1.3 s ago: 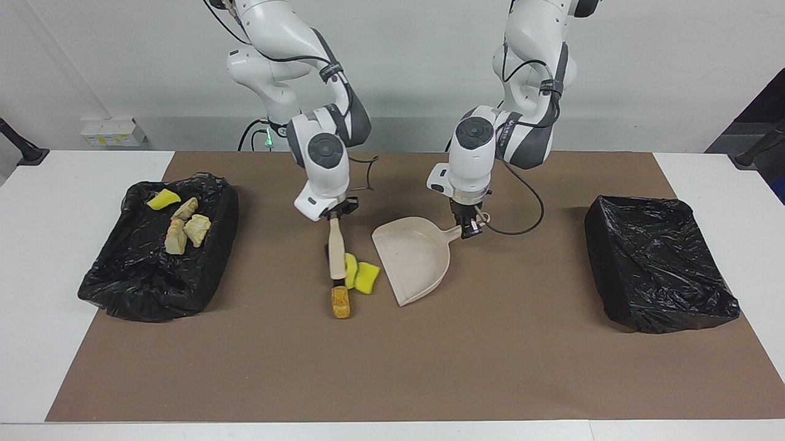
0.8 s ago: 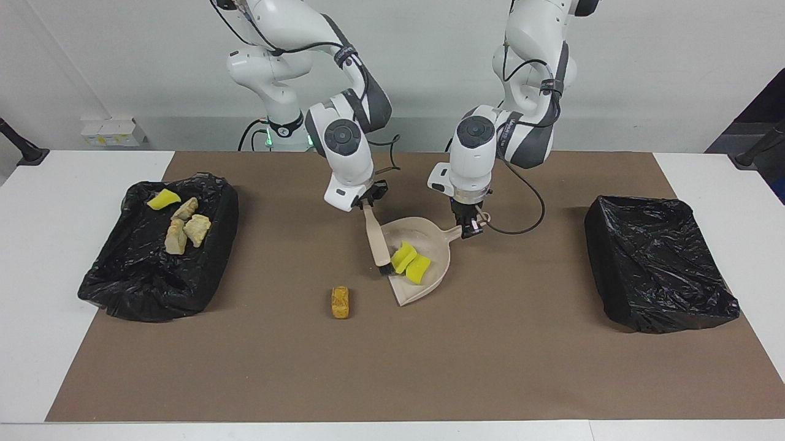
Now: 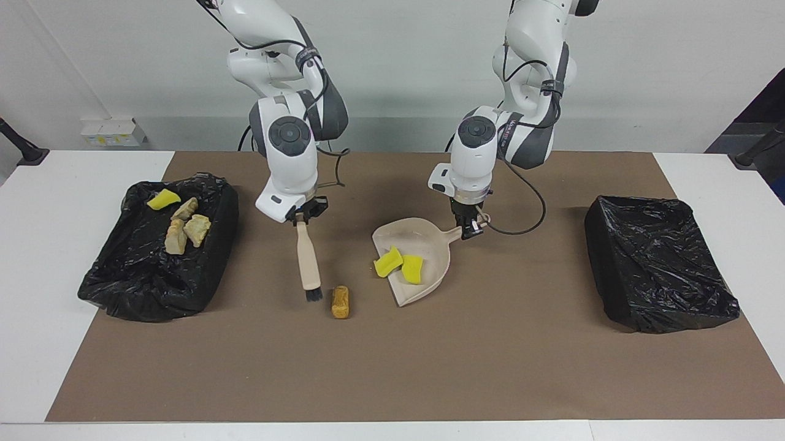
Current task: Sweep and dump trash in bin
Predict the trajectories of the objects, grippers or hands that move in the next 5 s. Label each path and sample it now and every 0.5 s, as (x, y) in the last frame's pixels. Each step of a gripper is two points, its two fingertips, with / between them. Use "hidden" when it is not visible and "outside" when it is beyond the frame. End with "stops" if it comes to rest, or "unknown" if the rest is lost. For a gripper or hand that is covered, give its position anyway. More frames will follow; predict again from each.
beige hand brush: (308, 261) (327, 281) (391, 262) (373, 256) (362, 244) (392, 223) (417, 205) (421, 198) stops
beige dustpan: (415, 256) (415, 256) (418, 258) (434, 259) (512, 254) (622, 243) (696, 233) (719, 216) (712, 196) (657, 209) (547, 252)
yellow sponge piece: (388, 262) (388, 262) (410, 250) (426, 250) (500, 243) (604, 233) (658, 227) (665, 224) (664, 225) hidden (664, 225)
yellow sponge piece: (412, 269) (412, 269) (430, 261) (449, 260) (531, 250) (641, 235) (702, 224) (708, 228) (689, 243) stops
orange-brown bread roll: (340, 301) (348, 300) (413, 281) (434, 279) (519, 271) (636, 259) (682, 252) (671, 252) (665, 257) stops
robot's left gripper: (461, 230)/(465, 239) (460, 231)/(465, 239) (464, 232)/(469, 241) (479, 237)/(483, 246) (563, 229)/(568, 239) (678, 207)/(690, 215) (756, 185)/(768, 192) outside (781, 134)/outside (679, 164)/(691, 171) (549, 204)/(561, 209)
robot's right gripper: (296, 225)/(305, 223) (319, 248)/(328, 246) (370, 230)/(378, 226) (348, 222)/(356, 219) (335, 212)/(345, 209) (382, 191)/(391, 190) (414, 173)/(422, 173) (414, 171)/(422, 171) (403, 167)/(433, 168) (367, 162)/(402, 164) (293, 181)/(333, 178)

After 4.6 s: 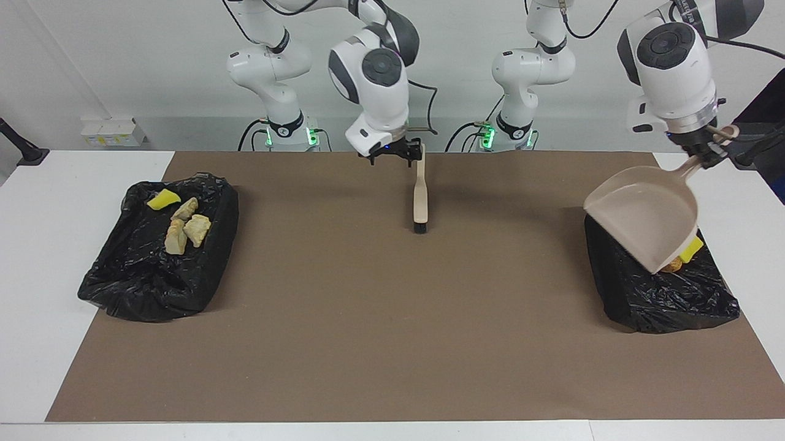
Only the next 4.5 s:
beige dustpan: (648, 212) (528, 259) (447, 294) (430, 310) (422, 314) (415, 316) stops
robot's left gripper: (660, 170)/(673, 177) (534, 208)/(546, 212) (449, 242)/(461, 244) (427, 257)/(439, 258) (413, 264)/(425, 265) (411, 264)/(433, 265) (470, 241)/(510, 245) (582, 182)/(629, 187) (616, 131)/(665, 139) (619, 131)/(669, 139)
robot's right gripper: (358, 164)/(394, 165) (280, 183)/(320, 179) (223, 187)/(266, 185) (182, 176)/(226, 176) (187, 162)/(230, 162) stops

